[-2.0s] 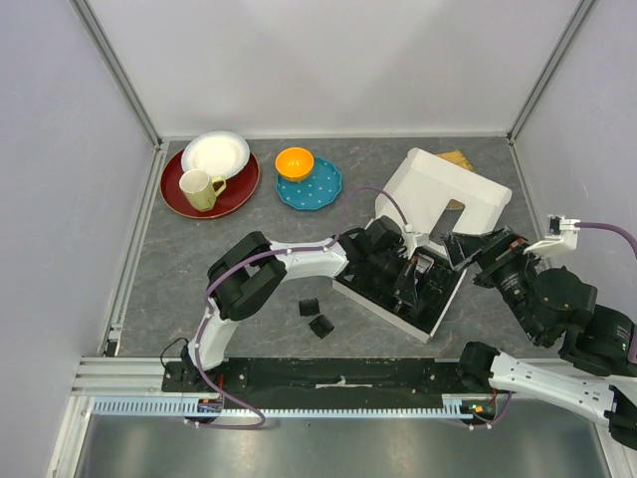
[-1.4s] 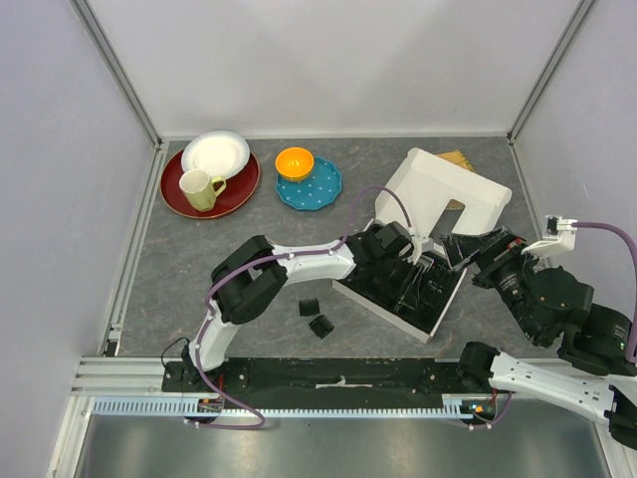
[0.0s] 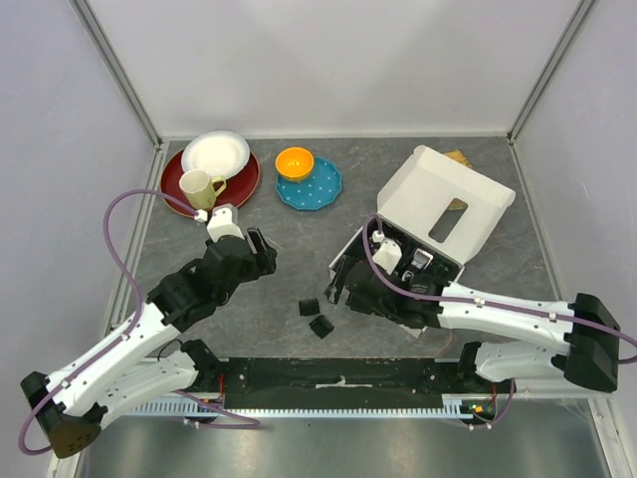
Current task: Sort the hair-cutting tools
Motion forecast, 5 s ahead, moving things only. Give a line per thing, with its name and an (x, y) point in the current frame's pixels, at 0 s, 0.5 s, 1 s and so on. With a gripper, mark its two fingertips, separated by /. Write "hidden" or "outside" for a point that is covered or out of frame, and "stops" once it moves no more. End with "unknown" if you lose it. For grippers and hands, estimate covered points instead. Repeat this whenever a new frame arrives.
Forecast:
black clipper guard comb: (321, 326) (321, 326) (321, 326) (321, 326) (321, 326) (326, 326) (333, 319) hidden (354, 267) (356, 264) (358, 263)
robot's left gripper: (248, 257)/(275, 251) (238, 265)/(266, 258) (236, 264)/(264, 257) (231, 266)/(259, 258) (228, 266)/(256, 258) (229, 267)/(258, 259) (246, 267)/(274, 263) (296, 271)/(316, 275) (343, 273)/(357, 285) (353, 263)/(361, 268) (359, 261)/(359, 261)
robot's right gripper: (329, 291)/(360, 300) (306, 321)/(336, 336) (313, 313)/(338, 331) (312, 310)/(337, 327) (317, 316)/(336, 328) (319, 318)/(336, 327) (336, 299)/(352, 310) (361, 270)/(374, 283) (363, 254)/(374, 268) (366, 252)/(377, 266) (362, 243)/(389, 268)

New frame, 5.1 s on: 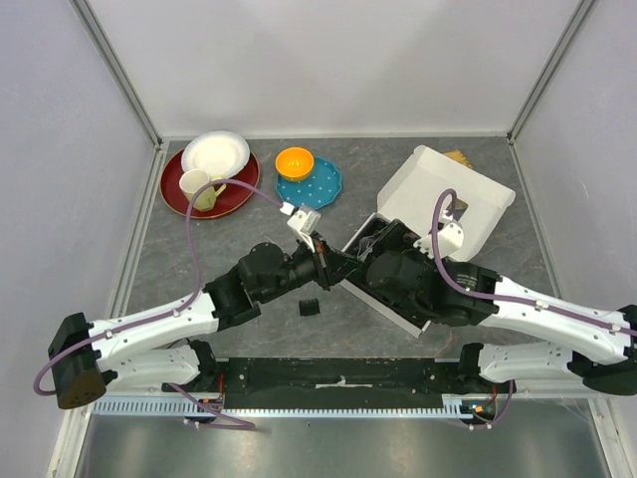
black clipper guard comb: (358, 263) (380, 262) (412, 267) (416, 274) (416, 275) (417, 277) (421, 283) (424, 286) hidden (424, 287) (424, 288)
robot's left gripper: (362, 259)/(362, 259) (388, 258)/(388, 258) (424, 276)/(424, 276) (423, 282)/(423, 282) (424, 284)/(424, 284) (422, 283)/(423, 283) (418, 278)/(425, 280) (398, 257)/(409, 261) (337, 247)/(350, 248) (331, 253)/(344, 254) (331, 250)/(344, 251)
robot's right gripper: (366, 241)/(397, 262) (437, 228)/(460, 239) (433, 236)/(455, 241) (435, 239)/(457, 245) (433, 242)/(456, 249) (438, 242)/(460, 250) (440, 243)/(461, 251) (426, 247)/(449, 254) (397, 252)/(425, 257) (430, 268)/(438, 270) (429, 273)/(429, 273)

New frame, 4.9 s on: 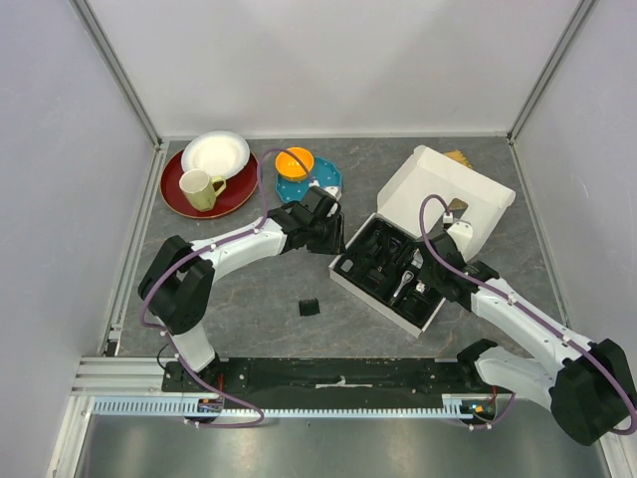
black clipper guard comb: (309, 308) (309, 308) (309, 308) (309, 308) hidden hidden hidden hidden (362, 254) (376, 249) (379, 247)
robot's left gripper: (331, 250)/(344, 251) (331, 250)/(344, 250) (325, 238)/(339, 239) (273, 242)/(291, 238) (233, 256)/(253, 248) (229, 259)/(250, 250) (236, 262)/(255, 254) (258, 256)/(275, 250) (330, 254)/(342, 261) (363, 249)/(372, 259) (379, 240)/(388, 246)
robot's right gripper: (429, 273)/(429, 273) (429, 277)/(429, 277) (416, 250)/(431, 254) (345, 285)/(371, 277) (307, 310)/(338, 297) (300, 311)/(331, 300) (302, 307)/(319, 301) (319, 273)/(337, 272) (358, 242)/(374, 249) (374, 234)/(388, 244) (380, 230)/(392, 241)

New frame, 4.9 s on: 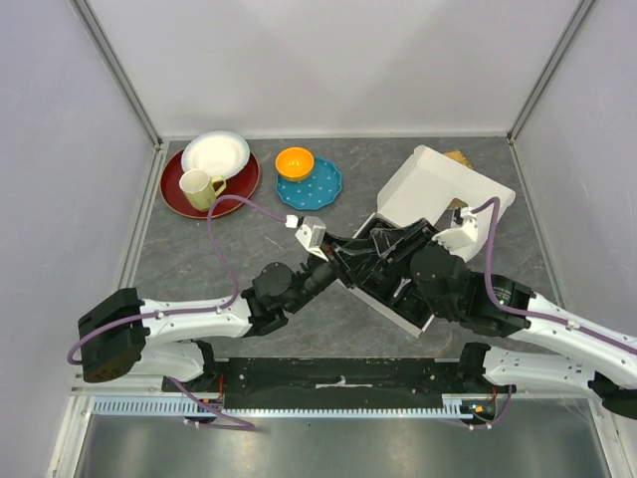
black clipper guard comb: (378, 247) (381, 247) (383, 247) (409, 237) (419, 244) (421, 252) (424, 254) (426, 258) (431, 264) hidden hidden
robot's left gripper: (376, 240)/(386, 248) (385, 241)/(387, 242) (390, 239)/(390, 239) (405, 224)/(405, 224) (422, 256)/(422, 256) (430, 263)/(430, 263) (433, 265)/(433, 265) (434, 266)/(434, 266) (429, 263)/(437, 265) (399, 235)/(412, 238) (342, 241)/(360, 243)
robot's right gripper: (377, 231)/(390, 242) (383, 229)/(395, 240) (386, 226)/(404, 242) (459, 209)/(482, 224) (431, 225)/(464, 234) (429, 233)/(461, 242) (433, 235)/(464, 245) (433, 237)/(464, 246) (428, 238)/(460, 247) (412, 236)/(450, 245) (424, 255)/(459, 269)

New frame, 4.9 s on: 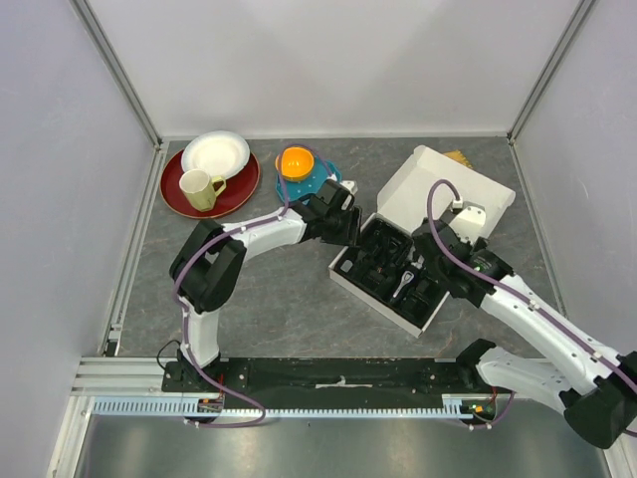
white hair clipper kit box: (421, 240) (421, 240) (418, 238) (403, 235) stops
black clipper guard comb: (426, 290) (426, 290) (425, 288) (427, 279) stops
robot's left gripper: (342, 242)/(360, 244) (338, 242)/(356, 245) (336, 246)/(354, 248) (335, 267)/(351, 269) (333, 255)/(350, 256) (325, 252)/(343, 253) (325, 253)/(342, 254) (323, 252)/(341, 254) (321, 253)/(339, 255) (319, 254)/(338, 255) (312, 230)/(331, 229)
robot's right gripper: (422, 249)/(457, 262) (425, 272)/(456, 289) (419, 274)/(450, 289) (419, 257)/(450, 269) (421, 238)/(448, 246) (418, 248)/(435, 251) (425, 247)/(440, 250) (424, 237)/(445, 242) (431, 245)/(435, 246) (431, 247)/(435, 248) (443, 210)/(464, 218)

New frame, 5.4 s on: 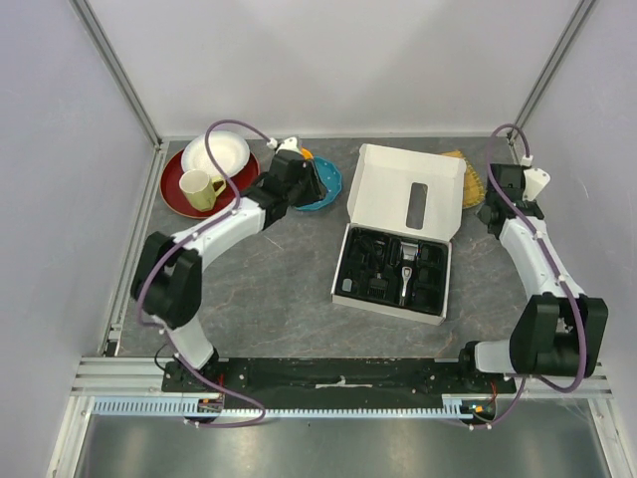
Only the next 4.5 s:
white hair clipper kit box: (399, 234) (399, 235) (399, 231) (402, 223) (400, 228) (398, 231) (398, 231) (399, 227) (401, 229) (402, 250)
robot's left gripper: (311, 194)/(326, 190) (333, 194)/(346, 190) (344, 196)/(356, 193) (339, 199)/(351, 197) (341, 213)/(352, 211) (327, 206)/(340, 203) (332, 197)/(340, 194) (351, 196)/(357, 193) (351, 199)/(356, 197) (333, 198)/(338, 197)
robot's right gripper: (489, 215)/(503, 225) (461, 225)/(473, 234) (453, 219)/(463, 229) (457, 206)/(467, 216) (478, 211)/(491, 224) (478, 231)/(491, 248) (460, 228)/(466, 238) (447, 210)/(451, 219) (450, 195)/(455, 204) (465, 201)/(472, 210)

